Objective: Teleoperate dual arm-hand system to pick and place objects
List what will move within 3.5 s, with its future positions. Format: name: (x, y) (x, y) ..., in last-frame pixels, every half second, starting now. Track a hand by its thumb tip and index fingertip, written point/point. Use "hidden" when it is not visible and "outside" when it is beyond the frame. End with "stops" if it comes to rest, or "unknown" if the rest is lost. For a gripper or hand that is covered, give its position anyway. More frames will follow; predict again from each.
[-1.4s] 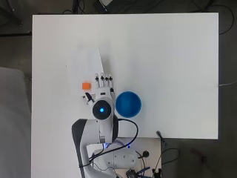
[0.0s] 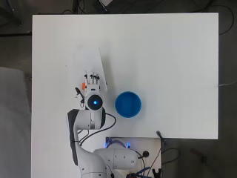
orange cube: (86, 86) hidden (90, 89) (92, 88) (90, 85) (117, 78) (130, 90) (126, 99)
white robot hand: (76, 88)/(86, 71) (75, 87)/(83, 73) (78, 88)/(86, 74) (84, 89)/(93, 75) (86, 86)/(89, 78) (112, 78)/(118, 70) (125, 89)/(132, 82) (119, 95)/(131, 84)

